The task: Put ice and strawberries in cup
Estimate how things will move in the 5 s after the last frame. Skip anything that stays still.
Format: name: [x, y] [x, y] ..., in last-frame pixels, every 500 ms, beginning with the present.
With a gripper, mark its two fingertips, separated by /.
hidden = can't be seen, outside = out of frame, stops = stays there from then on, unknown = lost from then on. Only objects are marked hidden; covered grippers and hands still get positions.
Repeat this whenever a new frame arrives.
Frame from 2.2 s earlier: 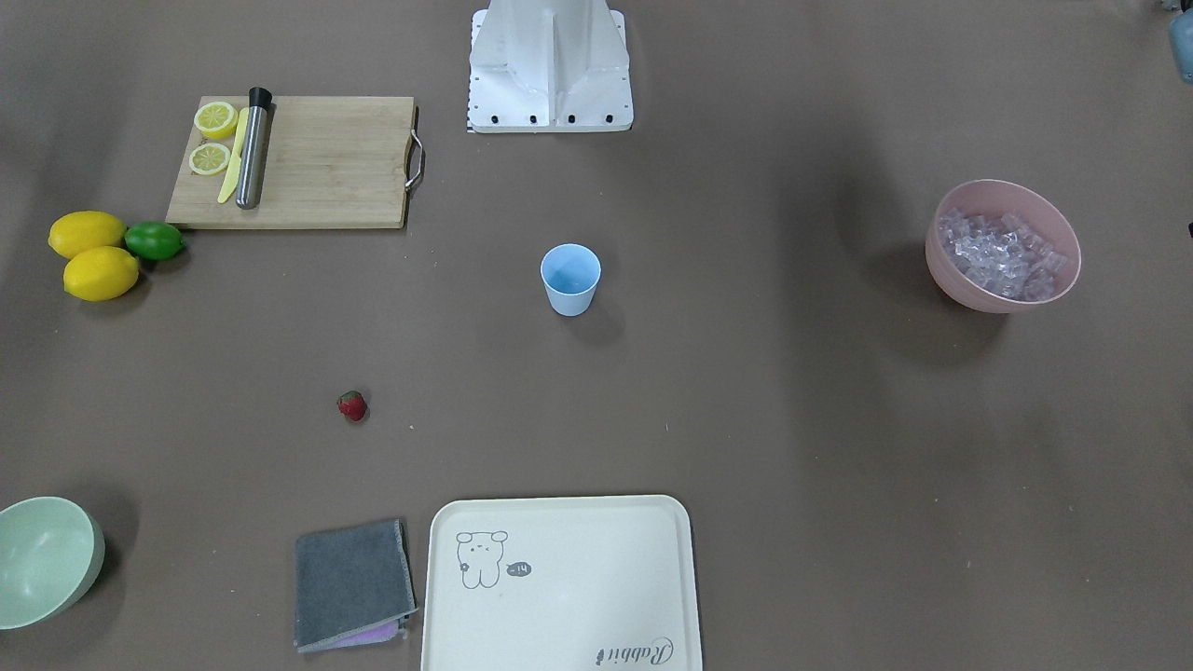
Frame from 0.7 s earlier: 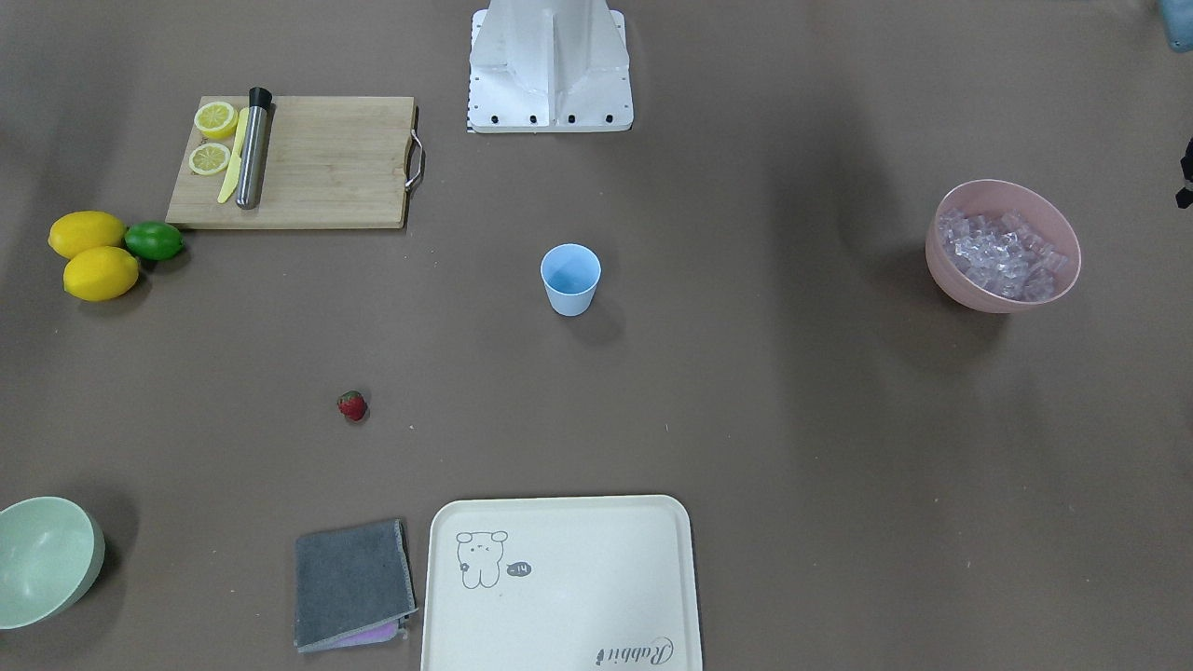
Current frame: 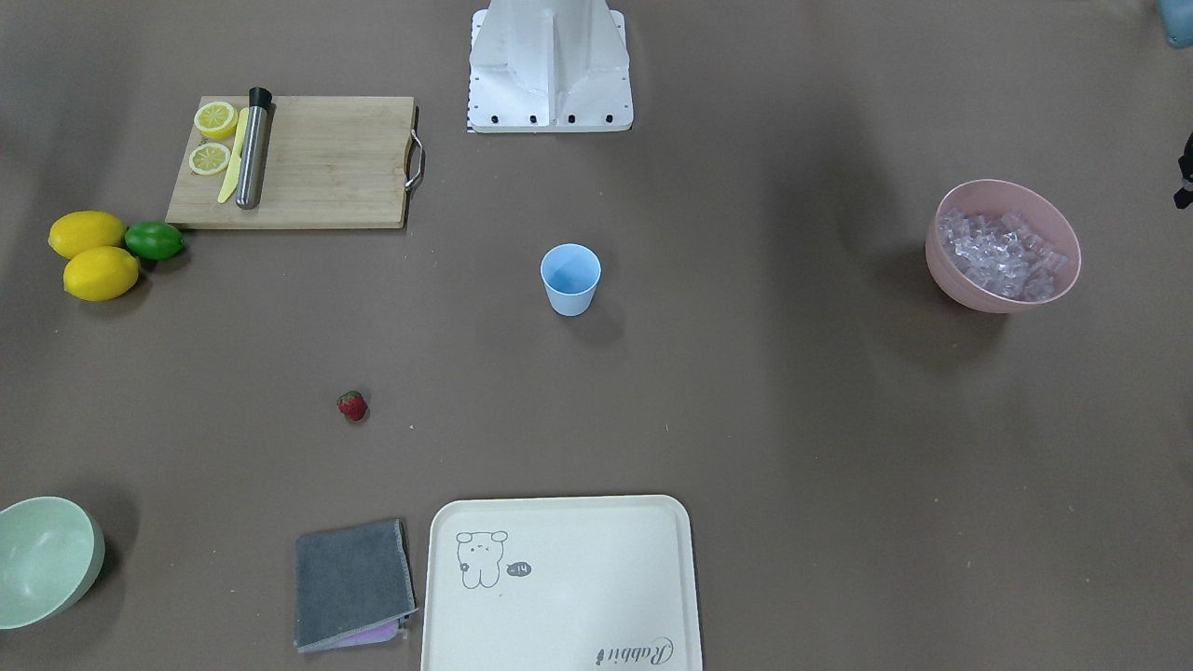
clear ice cube: [969, 242] [969, 242] [969, 242] [969, 242] [969, 242] [969, 242] [969, 242] [971, 238] [974, 232] [846, 231] [692, 231]
robot's left gripper: outside/[1180, 203] [1161, 240]/[1087, 227] [1060, 250]/[999, 237] [1009, 252]/[960, 240] [991, 251]/[950, 242] [985, 252]/[947, 243] [979, 251]/[954, 245] [981, 241]/[962, 236] [988, 235]/[969, 230] [885, 253]/[865, 250] [702, 239]/[682, 237]

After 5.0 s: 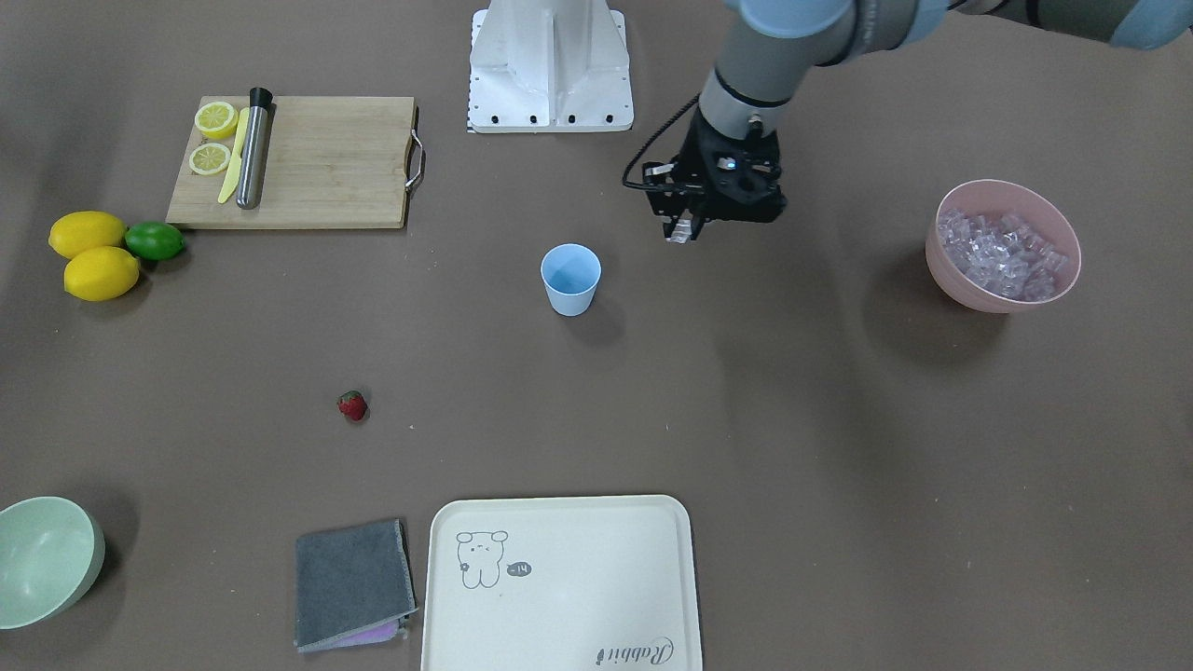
clear ice cube: [680, 231] [593, 245] [579, 264] [572, 283] stops
robot's left gripper: [691, 238]/[671, 236] [601, 248]/[581, 247] [591, 266]/[565, 265] [662, 264]/[601, 261] [864, 286]/[798, 277] [1036, 275]/[970, 269] [1075, 270]/[1021, 270] [1073, 276]/[1024, 279] [1054, 273]/[1004, 276] [1043, 268]/[991, 270] [1032, 271]/[988, 272]

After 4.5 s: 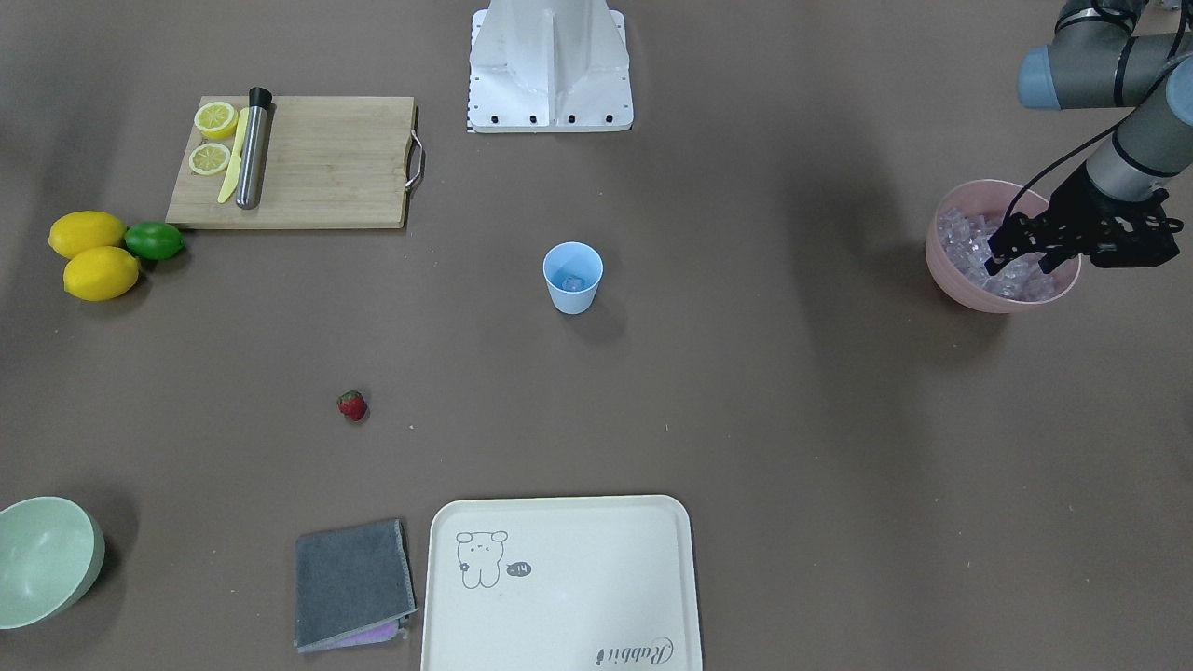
clear ice cube: [1012, 272] [1012, 272] [1010, 268] [1008, 262] [1005, 256] [870, 255] [723, 254] [618, 256] [579, 263] [571, 274] [567, 280]
robot's left gripper: [1044, 268]/[991, 270] [1032, 271]/[988, 272] [1024, 271]/[994, 272] [1023, 268]/[993, 269] [1018, 257]/[987, 255] [953, 290]/[917, 290] [744, 276]/[707, 278] [612, 261]/[575, 265] [600, 259]/[564, 262] [609, 246]/[543, 252] [709, 267]/[636, 268]

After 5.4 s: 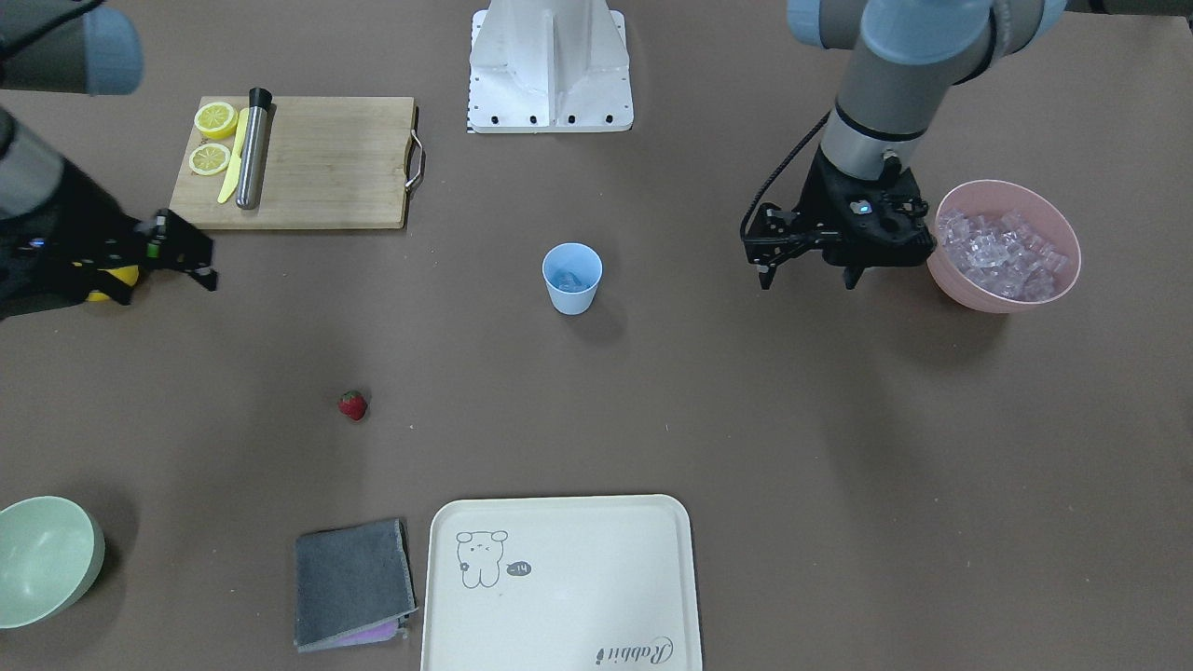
red strawberry: [352, 404] [352, 404] [352, 404] [352, 404] [365, 400] [391, 389] [445, 353] [521, 294] [542, 286] [563, 278] [569, 276]
robot's left gripper: [843, 284]/[766, 285] [928, 295]/[849, 295] [930, 295]/[851, 296] [929, 295]/[849, 296] [930, 294]/[851, 296] [932, 293]/[852, 294] [995, 299]/[912, 299] [1058, 306]/[972, 302] [1063, 302]/[977, 298] [1071, 297]/[985, 294] [1110, 299]/[1021, 295]
robot's right gripper: [207, 283]/[127, 297] [351, 353]/[277, 365] [375, 381]/[310, 395] [373, 394]/[314, 406] [366, 400]/[327, 407] [375, 405]/[352, 410] [460, 348]/[436, 352] [563, 267]/[539, 270] [580, 249]/[556, 252] [594, 245]/[537, 252] [483, 266]/[411, 275]

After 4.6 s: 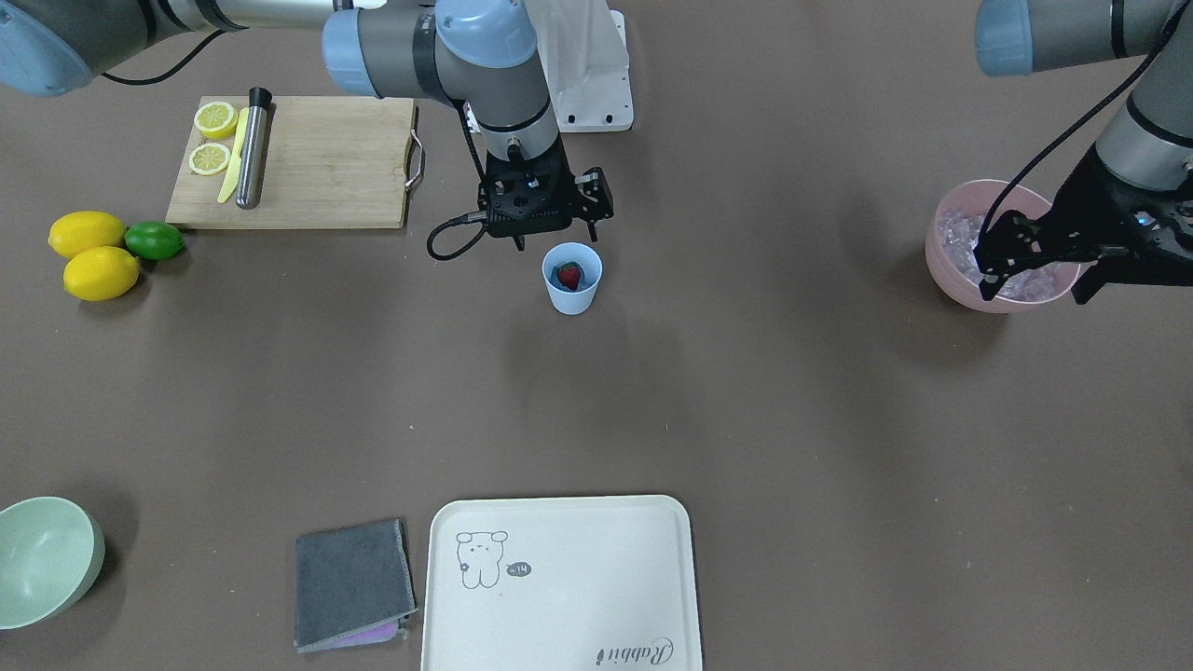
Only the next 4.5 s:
robot's left gripper: [1075, 296]/[988, 293] [1150, 298]/[1058, 293] outside/[1183, 258] outside stops
robot's right gripper: [593, 242]/[526, 250] [409, 281]/[334, 291] [74, 291]/outside outside outside outside outside outside stops

